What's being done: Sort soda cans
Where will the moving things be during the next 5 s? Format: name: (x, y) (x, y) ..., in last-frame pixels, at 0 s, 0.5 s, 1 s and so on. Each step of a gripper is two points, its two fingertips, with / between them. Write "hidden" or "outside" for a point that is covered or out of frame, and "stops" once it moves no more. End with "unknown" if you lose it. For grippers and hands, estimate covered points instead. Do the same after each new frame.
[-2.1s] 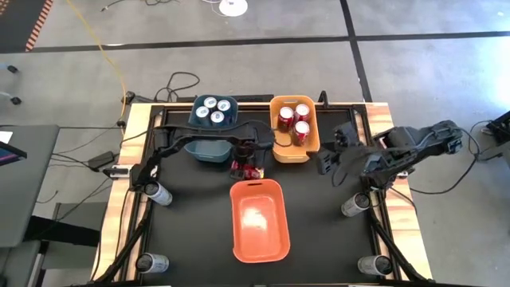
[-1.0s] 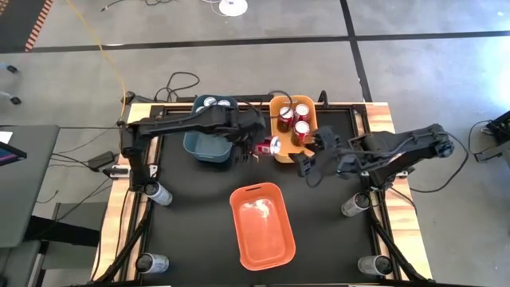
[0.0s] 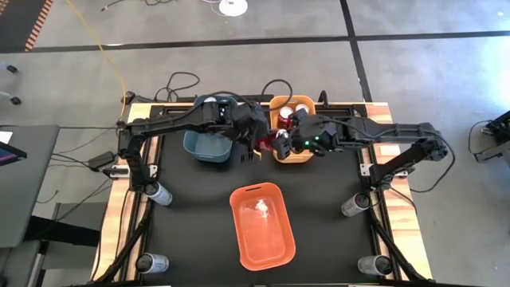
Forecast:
red soda can: (272, 140) (280, 121) (289, 102) (296, 88) (302, 80) (320, 82) (305, 72) (292, 77) (288, 86) (284, 94) (276, 108)
robot's left gripper: (263, 135)/(264, 151) (264, 130)/(266, 147) (269, 95)/(273, 116) (279, 84)/(279, 104) (278, 71)/(275, 93) (278, 69)/(279, 90) (282, 65)/(281, 91) (284, 63)/(279, 92) (284, 68)/(280, 90) (286, 78)/(285, 97) (275, 99)/(275, 117)
robot's right gripper: (265, 142)/(278, 134) (270, 136)/(281, 130) (292, 107)/(298, 97) (300, 97)/(304, 82) (315, 91)/(315, 70) (339, 85)/(337, 61) (320, 77)/(319, 56) (308, 80)/(308, 59) (302, 82)/(302, 62) (297, 95)/(298, 75) (321, 99)/(324, 84)

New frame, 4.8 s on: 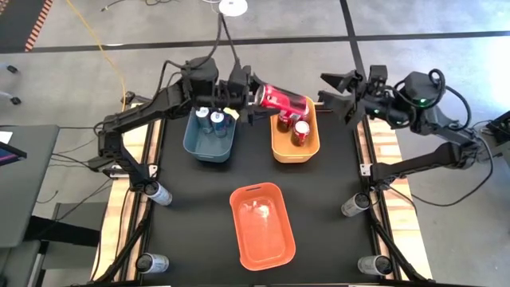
red soda can: (281, 100) (267, 122) (252, 144) (246, 156) (249, 160) stops
robot's left gripper: (280, 88)/(279, 107) (260, 115)/(262, 132) (252, 137)/(255, 152) (245, 148)/(246, 162) (248, 153)/(248, 167) (255, 151)/(256, 169) (246, 139)/(249, 158) (222, 129)/(230, 148) (210, 124)/(220, 143) (207, 131)/(218, 148) (204, 133)/(217, 149)
robot's right gripper: (317, 94)/(319, 76) (319, 105)/(324, 92) (314, 118)/(320, 104) (282, 139)/(293, 125) (281, 137)/(289, 123) (286, 142)/(294, 128) (282, 143)/(294, 129) (250, 164)/(257, 143) (245, 160)/(252, 142) (247, 164)/(253, 146) (247, 163)/(254, 146)

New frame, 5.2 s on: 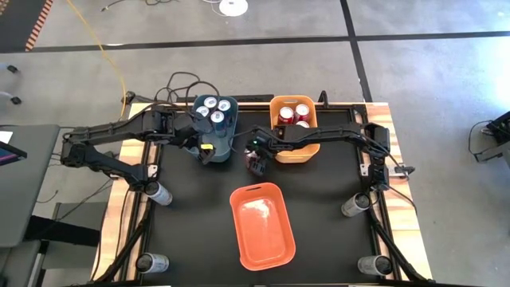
red soda can: (253, 159) (261, 140) (287, 128) (285, 134) (284, 136) (284, 136) (284, 136) (284, 136) (284, 136) (278, 138) (268, 140)
yellow-orange plastic bin: (294, 129) (294, 129) (294, 129) (294, 129) (294, 129) (294, 129) (294, 129) (294, 129) (294, 129) (288, 131) (278, 132)
red soda can: (285, 119) hidden (285, 119) (285, 119) (285, 119) (285, 119) (285, 119) (285, 119) (285, 119) (279, 120) (269, 123)
red soda can: (301, 116) (301, 116) hidden (301, 116) (301, 116) (301, 116) (301, 116) (301, 116) (301, 116) (295, 118) (284, 120)
red soda can: (300, 133) (300, 133) (300, 133) (301, 133) (303, 134) (303, 134) (303, 134) (303, 134) (303, 134) (297, 136) (287, 137)
robot's left gripper: (203, 134)/(216, 150) (202, 133)/(215, 149) (202, 133)/(215, 149) (204, 131)/(217, 147) (203, 131)/(217, 146) (199, 124)/(214, 137) (192, 116)/(204, 126) (188, 119)/(195, 125) (181, 116)/(187, 120) (184, 129)/(189, 131) (183, 135)/(187, 136)
robot's right gripper: (249, 161)/(254, 148) (255, 142)/(262, 131) (283, 127)/(293, 118) (281, 134)/(291, 126) (279, 137)/(290, 126) (287, 118)/(303, 110) (323, 113)/(332, 112) (315, 121)/(316, 121) (312, 120)/(312, 120) (303, 123)/(303, 123) (295, 123)/(295, 123)

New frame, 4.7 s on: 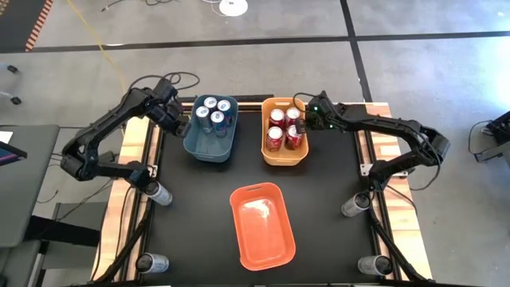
red soda can: (274, 139) (264, 141) (256, 143) (256, 143) (254, 142) (253, 141) (250, 136) stops
yellow-orange plastic bin: (284, 132) (273, 133) (264, 134) (264, 134) (262, 132) (261, 131) (259, 128) stops
red soda can: (277, 121) (264, 123) (253, 125) (253, 125) (252, 124) (251, 122) (250, 118) stops
red soda can: (292, 120) (279, 120) (269, 120) (268, 120) (267, 119) (267, 117) stops
red soda can: (293, 137) (283, 137) (274, 137) (274, 137) (273, 136) (271, 134) (269, 132) stops
robot's left gripper: (182, 135)/(186, 136) (182, 136)/(186, 138) (183, 138)/(187, 139) (187, 145)/(191, 147) (186, 141)/(189, 143) (185, 141)/(189, 143) (185, 141)/(189, 143) (184, 142)/(188, 144) (190, 127)/(193, 130) (208, 116)/(211, 121) (222, 129)/(223, 139)
robot's right gripper: (302, 125)/(302, 125) (289, 123)/(289, 123) (279, 124)/(279, 124) (299, 124)/(299, 124) (297, 158)/(297, 158) (276, 158)/(276, 158) (263, 154)/(263, 154) (258, 157)/(258, 157) (277, 148)/(279, 146) (319, 180)/(330, 176) (344, 191)/(362, 186)

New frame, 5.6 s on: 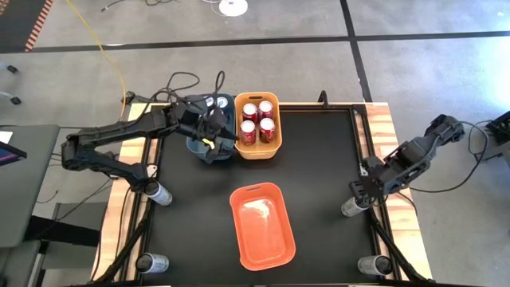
silver soda can: (355, 205) (355, 205) (355, 205) (342, 202) (310, 194) (277, 186) (266, 192) stops
robot's left gripper: (240, 140)/(238, 153) (241, 139)/(241, 153) (241, 139)/(242, 153) (239, 131)/(243, 144) (239, 132)/(244, 143) (234, 130)/(240, 141) (228, 134)/(235, 145) (227, 133)/(234, 144) (223, 135)/(231, 146) (207, 120)/(214, 134) (177, 139)/(184, 153)
robot's right gripper: (357, 198)/(377, 195) (351, 203)/(370, 199) (351, 203)/(367, 200) (351, 202)/(363, 198) (326, 194)/(336, 187) (286, 185)/(289, 170) (278, 199)/(275, 184) (276, 197)/(271, 183) (274, 199)/(270, 185) (269, 197)/(267, 175) (261, 178)/(265, 156)

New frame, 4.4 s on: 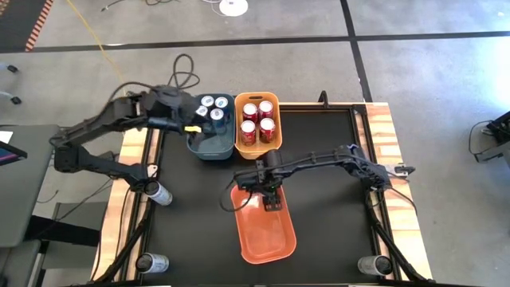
robot's left gripper: (213, 123)/(220, 135) (181, 132)/(188, 147) (168, 162)/(178, 173) (153, 181)/(169, 186) (154, 182)/(168, 188) (184, 159)/(192, 172) (185, 162)/(189, 179) (157, 177)/(160, 196) (152, 179)/(156, 197) (149, 180)/(155, 198) (149, 183)/(154, 195)
robot's right gripper: (271, 197)/(269, 176) (261, 184)/(264, 162) (274, 152)/(282, 131) (287, 134)/(297, 114) (285, 141)/(295, 121) (280, 140)/(290, 120) (286, 148)/(295, 127) (282, 148)/(292, 128) (281, 154)/(292, 134) (281, 150)/(293, 131) (285, 145)/(299, 129)

